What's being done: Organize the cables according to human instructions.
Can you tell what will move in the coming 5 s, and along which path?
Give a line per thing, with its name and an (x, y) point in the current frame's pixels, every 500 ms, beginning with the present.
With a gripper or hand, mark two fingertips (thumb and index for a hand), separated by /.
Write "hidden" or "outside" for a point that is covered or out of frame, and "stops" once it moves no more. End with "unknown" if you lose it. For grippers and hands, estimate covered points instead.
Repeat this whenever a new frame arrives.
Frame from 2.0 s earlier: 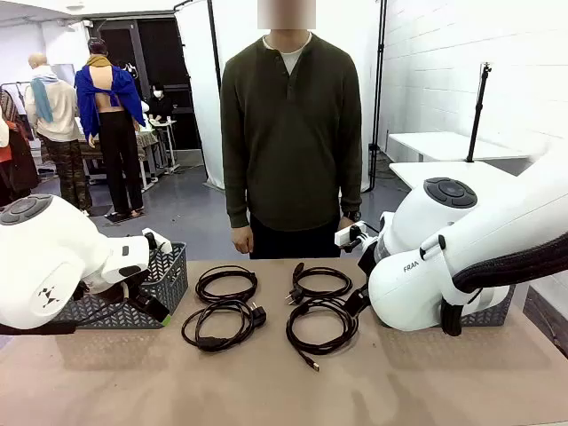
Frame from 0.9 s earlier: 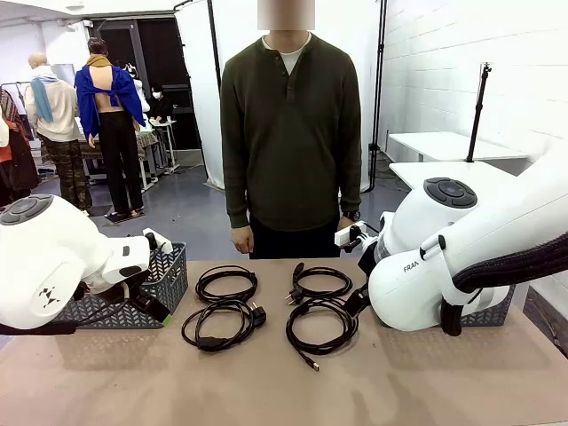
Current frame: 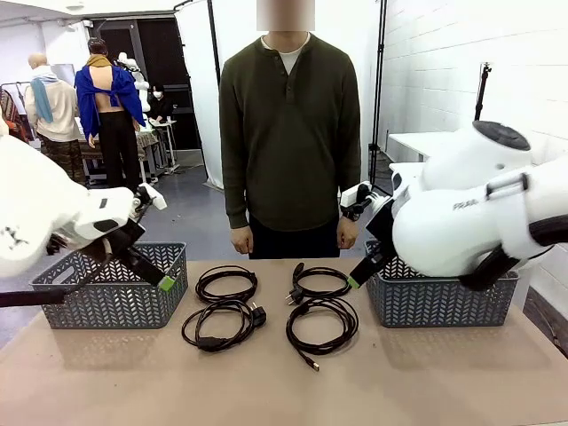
hand on the left: (250, 249)/(245, 253) (250, 249)/(245, 253) (250, 249)/(245, 253) (251, 249)/(246, 253) (258, 251)/(253, 254) (267, 245)/(262, 248) (268, 244)/(262, 247) (266, 244)/(261, 248) (253, 248)/(248, 253) stops
hand on the right: (339, 245)/(344, 248) (339, 245)/(344, 248) (339, 245)/(344, 248) (340, 245)/(345, 248) (383, 231)/(401, 233) (398, 227)/(422, 230) (399, 228)/(423, 232) (399, 230)/(422, 234) (398, 233)/(423, 237) stops
robot's left gripper: (169, 286)/(148, 267) (148, 266)/(136, 247) (147, 261)/(139, 240) stops
robot's right gripper: (379, 262)/(353, 283) (389, 250)/(369, 273) (396, 235)/(377, 257) (398, 235)/(378, 257) (398, 235)/(378, 256) (398, 235)/(378, 256) (398, 235)/(378, 256) (398, 235)/(378, 256) (389, 236)/(364, 255) (362, 248)/(327, 259) (341, 263)/(303, 273)

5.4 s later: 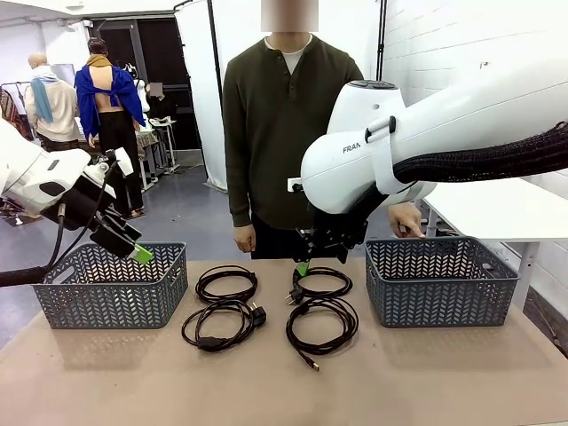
robot's right gripper: (340, 262)/(303, 272) (340, 264)/(302, 274) (331, 279)/(291, 279) (325, 291)/(285, 288) (321, 307)/(282, 301) (322, 308)/(283, 303) (324, 311)/(285, 306) (318, 314)/(280, 309) (317, 322)/(280, 318) stops

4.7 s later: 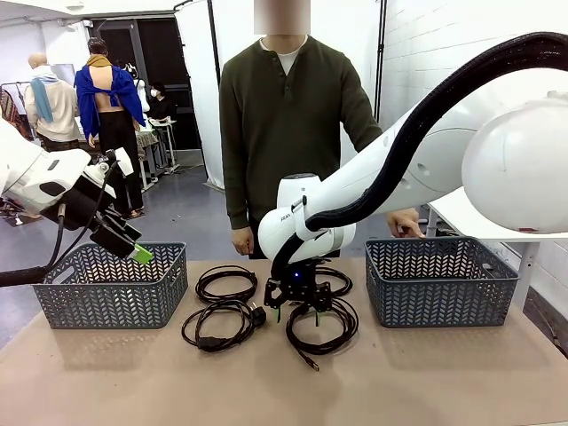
coiled black USB cable: (322, 328) (322, 328) (324, 328) (326, 328) (325, 330) (322, 307) (330, 275) (337, 266) (345, 260) (363, 245) (382, 237)
hand on the right: (397, 235)/(424, 237) (397, 235)/(424, 237) (397, 235)/(424, 237) (397, 235)/(424, 237) (397, 236)/(424, 237) (396, 236)/(424, 237) (396, 236)/(424, 237) (396, 236)/(424, 237) (392, 236)/(419, 237) (373, 238)/(390, 239) (355, 241)/(365, 242)
robot's right gripper: (316, 324)/(280, 320) (315, 326)/(279, 322) (308, 330)/(285, 328) (297, 330)/(292, 330) (294, 328)/(289, 328) (291, 306)/(286, 306) (298, 284)/(294, 286) (320, 274)/(316, 277) (318, 275)/(315, 278) (334, 256)/(331, 259) (376, 249)/(374, 252)

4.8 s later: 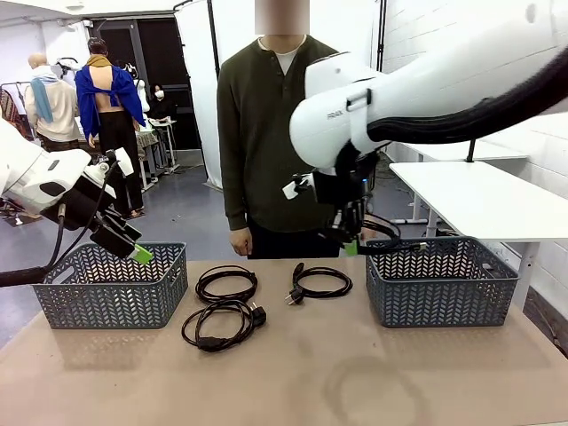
coiled black USB cable: (374, 236) (395, 237) (408, 237) (409, 237) (419, 235) (436, 232) (441, 237) (440, 237) (438, 243) (436, 250) (432, 297)
hand on the right: (361, 240)/(373, 241) (346, 242)/(354, 245) (338, 244)/(344, 248) stops
robot's right gripper: (356, 250)/(354, 253) (395, 250)/(393, 253) (400, 253)/(399, 256) (400, 253)/(398, 256) (412, 249)/(411, 252) (435, 247)/(435, 250) (443, 253)/(444, 256) (441, 251)/(441, 254) (441, 255)/(441, 257) (438, 263)/(439, 266) (434, 256)/(439, 266)

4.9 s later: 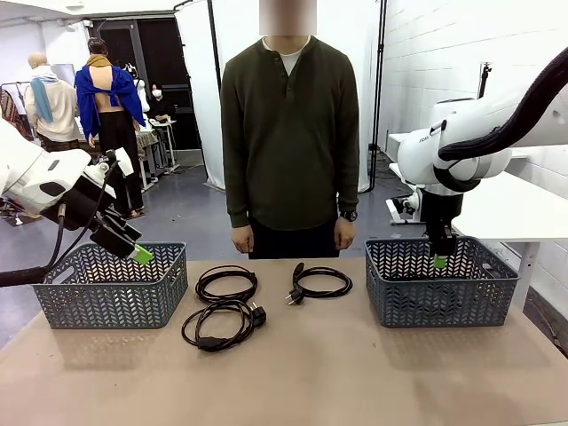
hand on the right: (335, 246)/(341, 249) (337, 246)/(342, 249) (338, 245)/(343, 249) (338, 245)/(343, 248) (338, 245)/(343, 248) (338, 245)/(343, 248) (337, 245)/(343, 248) (337, 244)/(343, 248) (337, 244)/(343, 248) (347, 245)/(353, 249) (366, 242)/(376, 247)
robot's right gripper: (434, 258)/(438, 266) (432, 246)/(440, 264) (433, 244)/(442, 263) (431, 244)/(440, 263) (431, 244)/(439, 263) (416, 235)/(415, 255) (400, 253)/(390, 275) (381, 269)/(369, 294) stops

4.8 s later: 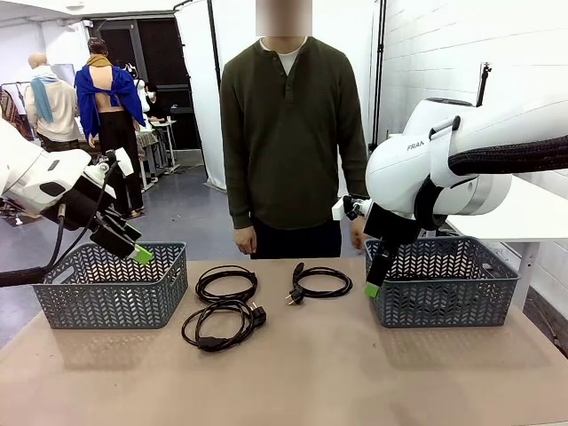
hand on the left: (255, 249)/(249, 253) (262, 247)/(256, 251) (268, 245)/(263, 249) (269, 244)/(264, 248) (263, 247)/(257, 251) (251, 248)/(246, 252) stops
hand on the right: (353, 245)/(359, 249) (385, 239)/(401, 242) (410, 233)/(435, 237) (411, 234)/(435, 237) (409, 234)/(434, 238) (405, 234)/(430, 237) stops
robot's right gripper: (381, 269)/(369, 293) (381, 269)/(369, 293) (381, 269)/(369, 293) (381, 269)/(369, 293) (380, 270)/(365, 292) (354, 259)/(330, 275) (335, 255)/(307, 267) (333, 255)/(306, 266) (334, 255)/(307, 266) (331, 258)/(301, 267) (318, 260)/(286, 263)

